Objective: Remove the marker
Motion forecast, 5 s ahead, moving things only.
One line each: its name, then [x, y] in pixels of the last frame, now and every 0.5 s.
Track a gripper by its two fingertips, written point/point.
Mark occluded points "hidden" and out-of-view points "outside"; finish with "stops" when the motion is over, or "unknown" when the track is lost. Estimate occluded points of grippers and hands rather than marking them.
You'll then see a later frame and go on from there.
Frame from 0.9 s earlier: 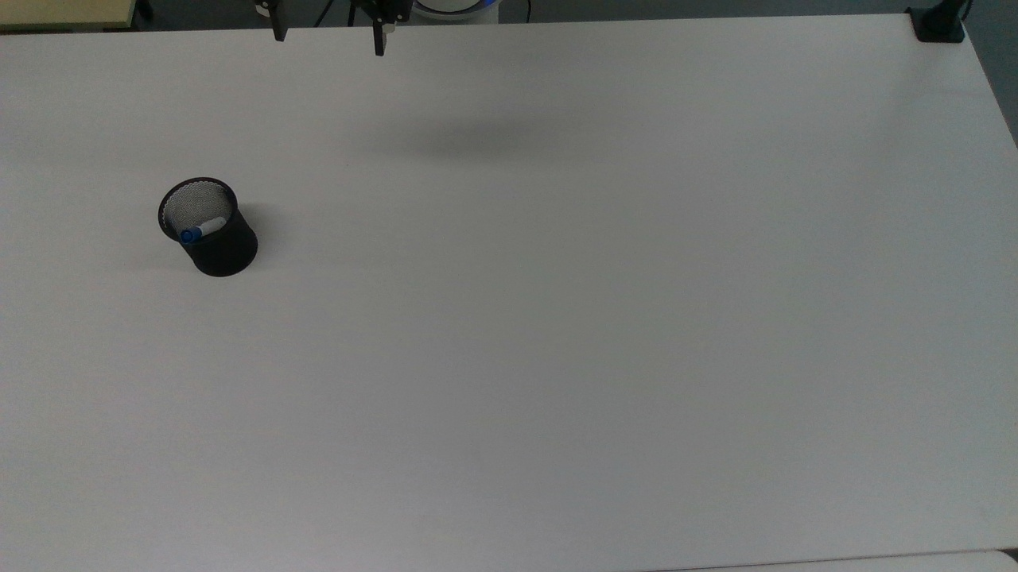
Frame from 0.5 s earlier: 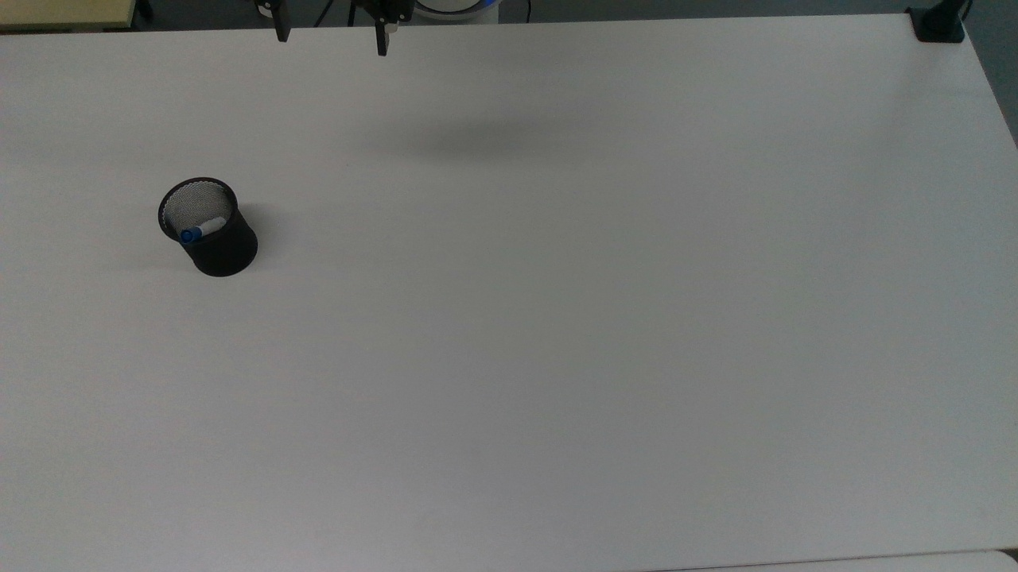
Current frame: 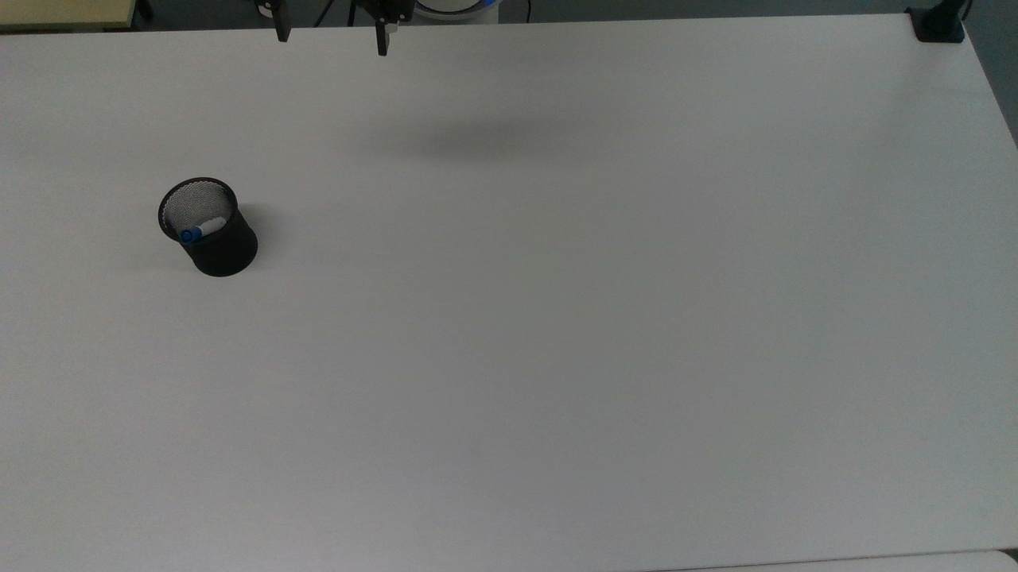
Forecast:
white marker with blue cap: [212, 226] [212, 226] [212, 226] [212, 226] [212, 226] [203, 224] [186, 150] [280, 85] [395, 160] [431, 220] [440, 241]
gripper: [289, 39]/[379, 50] [252, 39]/[343, 44] [153, 91]/[245, 97] [153, 209]/[235, 215] [162, 239]/[215, 244] [175, 243]/[189, 245] [157, 158]/[173, 160] [266, 98]/[281, 97] [386, 180]/[399, 179] [424, 255]/[436, 255] [432, 287]/[445, 287]

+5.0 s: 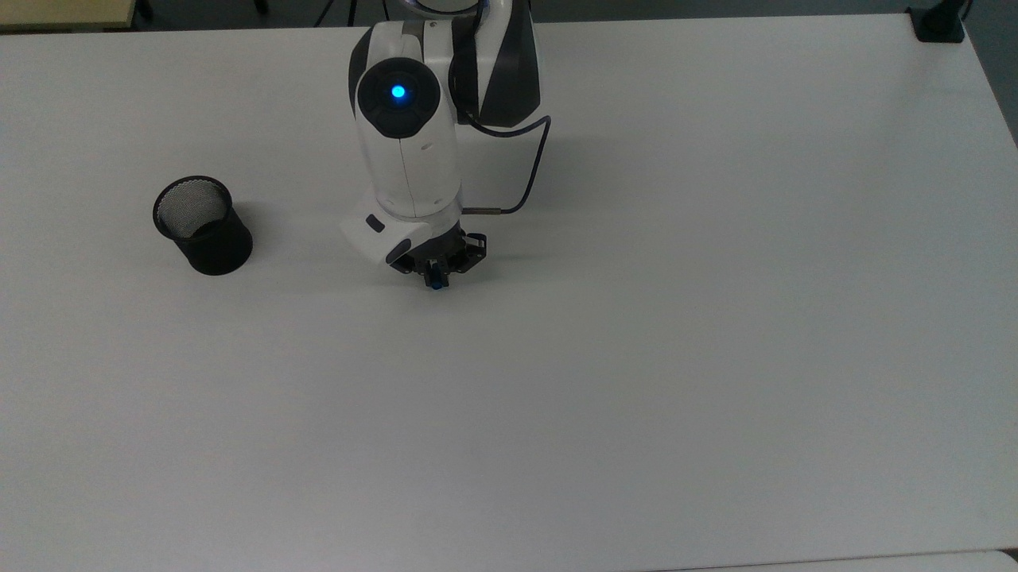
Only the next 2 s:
white marker with blue cap: [441, 241] [452, 241] stops
gripper: [432, 287]/[445, 287] [408, 285]/[464, 286] [364, 180]/[445, 186] [300, 27]/[389, 40] [268, 6]/[355, 17]

